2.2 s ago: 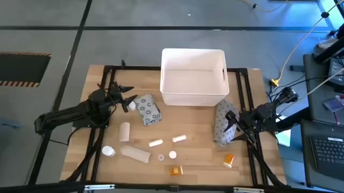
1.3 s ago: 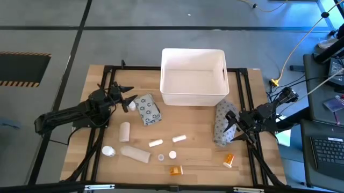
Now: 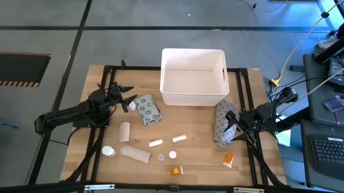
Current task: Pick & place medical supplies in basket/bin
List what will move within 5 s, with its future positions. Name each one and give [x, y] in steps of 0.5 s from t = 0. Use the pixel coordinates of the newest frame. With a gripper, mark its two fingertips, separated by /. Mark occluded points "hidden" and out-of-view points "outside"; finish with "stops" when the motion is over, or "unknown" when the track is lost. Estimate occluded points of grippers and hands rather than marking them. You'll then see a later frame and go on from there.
robot's left gripper: [135, 88]/[138, 95] [135, 88]/[138, 95] [135, 88]/[138, 95] [135, 88]/[138, 95] [135, 88]/[138, 95] [134, 87]/[137, 93] [129, 81]/[134, 86] [132, 77]/[137, 83] [132, 91]/[139, 96] [128, 96]/[134, 102] [128, 101]/[134, 106]
robot's right gripper: [230, 141]/[224, 132] [230, 141]/[224, 132] [226, 133]/[221, 124] stops

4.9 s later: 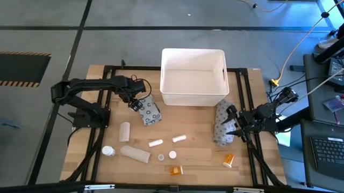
small white bottle: [132, 106] [132, 106] [132, 106] [134, 105] [140, 100] [143, 96] [151, 86] [174, 72] hidden hidden hidden
robot's left gripper: [128, 100]/[134, 105] [129, 101]/[134, 106] [129, 101]/[134, 106] [129, 102]/[134, 107] [129, 103]/[133, 107] [136, 100]/[139, 104] [144, 78]/[148, 82] [169, 68]/[171, 74] [177, 75]/[179, 80] [172, 80]/[174, 85] [171, 81]/[173, 86]

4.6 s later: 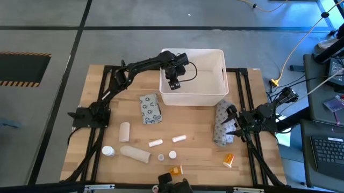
robot's left gripper: [172, 81]/[173, 85] [171, 81]/[173, 86] [174, 72]/[176, 77] [160, 62]/[163, 69] [143, 87]/[147, 94] [130, 110]/[134, 117] [130, 118]/[133, 125] [127, 122]/[132, 133] [123, 133]/[127, 145] [114, 141]/[121, 151] [106, 144]/[114, 154]

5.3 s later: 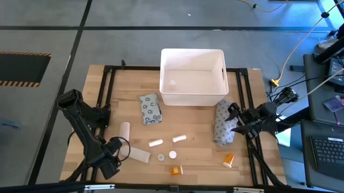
white labelled pill bottle: hidden hidden hidden [109, 151] [109, 151] [109, 151] [109, 150] [111, 149] [113, 146] [117, 144] [121, 146]
robot's left gripper: [105, 146]/[112, 156] [103, 144]/[111, 155] [104, 143]/[111, 153] [105, 140]/[113, 150] [104, 144]/[112, 154] [103, 147]/[110, 156] [103, 148]/[108, 154] [107, 147]/[111, 152] [109, 145]/[115, 152] [112, 144]/[116, 150] [116, 146]/[119, 152]

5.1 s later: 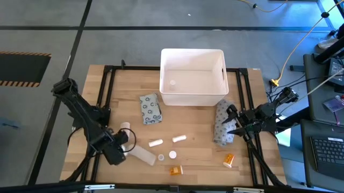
white labelled pill bottle: [121, 146] [153, 120] [171, 88] [178, 72] hidden hidden [180, 74] hidden hidden hidden hidden
robot's left gripper: [119, 146]/[122, 152] [148, 117]/[151, 125] [168, 81]/[170, 88] [176, 68]/[178, 75] [174, 78]/[175, 84] [174, 79]/[175, 85] [177, 72]/[178, 78] [172, 66]/[173, 73] [169, 72]/[171, 78] [169, 73]/[170, 80] [169, 70]/[171, 77]
robot's right gripper: [227, 132]/[222, 123] [227, 133]/[223, 123] [225, 131]/[222, 121] [222, 126]/[220, 116] stops

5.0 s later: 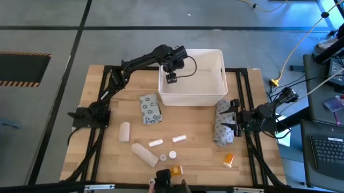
white labelled pill bottle: hidden [177, 76] [180, 78] [184, 80] [183, 80] [182, 80] [177, 79] [174, 78] [175, 79] [177, 79] [180, 79]
small white gauze roll: [156, 143] [156, 143] [156, 143] [156, 143] [156, 143] [156, 143] [156, 144] [158, 145] [161, 143] [167, 132] [179, 98]
robot's left gripper: [170, 69]/[171, 77] [175, 63]/[176, 72] [168, 88]/[168, 97] [159, 123]/[159, 131] [159, 137]/[158, 145] [157, 138]/[157, 145] [154, 137]/[155, 143] [155, 144]/[155, 151] [157, 145]/[156, 149] [168, 131]/[167, 133] [180, 89]/[180, 92]

